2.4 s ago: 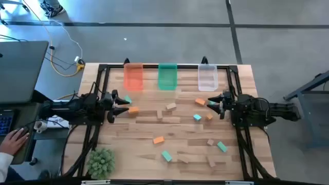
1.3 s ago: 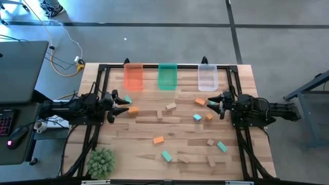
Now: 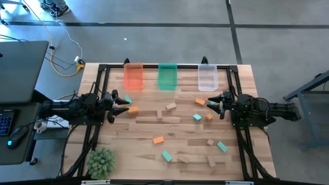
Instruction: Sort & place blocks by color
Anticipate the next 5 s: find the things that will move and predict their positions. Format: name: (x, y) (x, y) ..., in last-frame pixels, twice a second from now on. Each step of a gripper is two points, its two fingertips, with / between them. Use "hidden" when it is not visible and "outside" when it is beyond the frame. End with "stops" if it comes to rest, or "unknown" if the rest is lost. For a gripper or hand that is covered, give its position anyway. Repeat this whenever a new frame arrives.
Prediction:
robot's right gripper: (206, 105)/(208, 99) (206, 105)/(208, 99) (206, 105)/(208, 99) (206, 105)/(208, 99) (213, 90)/(213, 86) (224, 82)/(223, 77) (208, 80)/(210, 74) (191, 79)/(195, 71) (176, 89)/(178, 82) (170, 102)/(171, 94) (171, 109)/(170, 102)

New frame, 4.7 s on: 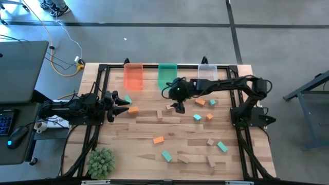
natural wooden block: (171, 106) (171, 106) (171, 106) (171, 106) (171, 107) (177, 92) (189, 69) hidden hidden (207, 79) (207, 81)
robot's right gripper: (170, 106)/(170, 99) (171, 110)/(170, 103) (172, 110)/(171, 103) (172, 108)/(172, 106) (171, 110)/(172, 107) (173, 93)/(174, 90) (193, 66)/(195, 64) (211, 61)/(214, 60) (206, 72)/(209, 71) (206, 80)/(208, 79) (204, 81)/(209, 79)

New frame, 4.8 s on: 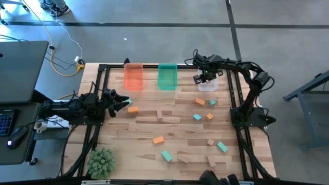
orange rectangular block: (133, 110) (133, 110) (133, 110) (133, 110) (133, 110) (133, 110) (133, 110) hidden hidden hidden (133, 75)
robot's left gripper: (129, 98)/(130, 103) (130, 100)/(129, 105) (128, 98)/(128, 104) (132, 100)/(133, 107) (134, 104)/(136, 111) (134, 106)/(135, 112) (132, 106)/(134, 112) (135, 109)/(135, 112) (141, 97)/(142, 100) (133, 78)/(135, 80) (130, 76)/(132, 78)
robot's right gripper: (205, 81)/(209, 80) (204, 81)/(210, 79) (204, 75)/(210, 73) (202, 73)/(207, 71) (201, 74)/(206, 72) (200, 75)/(206, 73) (200, 75)/(206, 73) (199, 77)/(204, 75) (193, 88)/(197, 86) (190, 101)/(194, 98) (189, 108)/(194, 105)

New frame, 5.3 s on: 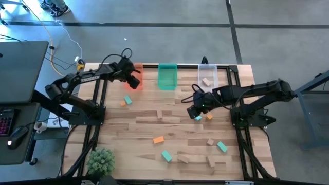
robot's left gripper: (131, 78)/(134, 79) (132, 77)/(135, 79) (132, 77)/(135, 79) (132, 76)/(136, 80) (136, 75)/(139, 78) (138, 82)/(141, 86) (140, 87)/(142, 91) stops
robot's right gripper: (190, 113)/(195, 111) (197, 124)/(201, 121) (201, 130)/(206, 127) (200, 127)/(205, 123) (199, 122)/(203, 119) (198, 117)/(203, 114) (198, 116)/(204, 111) (197, 121)/(203, 116) (196, 121)/(202, 115) (197, 120)/(201, 117) (194, 119)/(196, 117)

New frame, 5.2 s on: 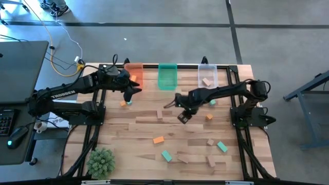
robot's left gripper: (140, 85)/(142, 90) (137, 80)/(141, 84) (137, 79)/(140, 84) (137, 79)/(140, 84) (137, 79)/(140, 84) (137, 80)/(140, 84) (136, 81)/(139, 85) (134, 84)/(137, 89) (125, 88)/(130, 92) (120, 96)/(126, 100) (120, 100)/(125, 105)
robot's right gripper: (186, 116)/(188, 114) (171, 95)/(173, 93) (164, 76)/(166, 73) (164, 77)/(166, 75) (166, 84)/(168, 81) (166, 84)/(168, 81) (166, 84)/(168, 81) (165, 82)/(168, 77) (166, 71)/(169, 65) (173, 62)/(176, 56) (175, 62)/(178, 56)

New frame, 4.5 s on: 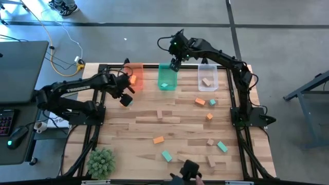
robot's left gripper: (120, 96)/(126, 100) (120, 100)/(125, 105) (121, 102)/(125, 107) (122, 103)/(125, 106) (124, 103)/(126, 105) (132, 92)/(134, 94) (132, 77)/(134, 79) (133, 80)/(135, 82) (133, 79)/(135, 82) (133, 78)/(136, 82) (134, 73)/(138, 78)
robot's right gripper: (173, 62)/(176, 56) (175, 62)/(178, 56) (175, 62)/(178, 56) (175, 62)/(179, 57) (175, 66)/(179, 60) (174, 74)/(178, 69) (174, 84)/(179, 78) (181, 91)/(186, 85) (191, 110)/(196, 104) (197, 129)/(203, 124) (202, 138)/(209, 135)

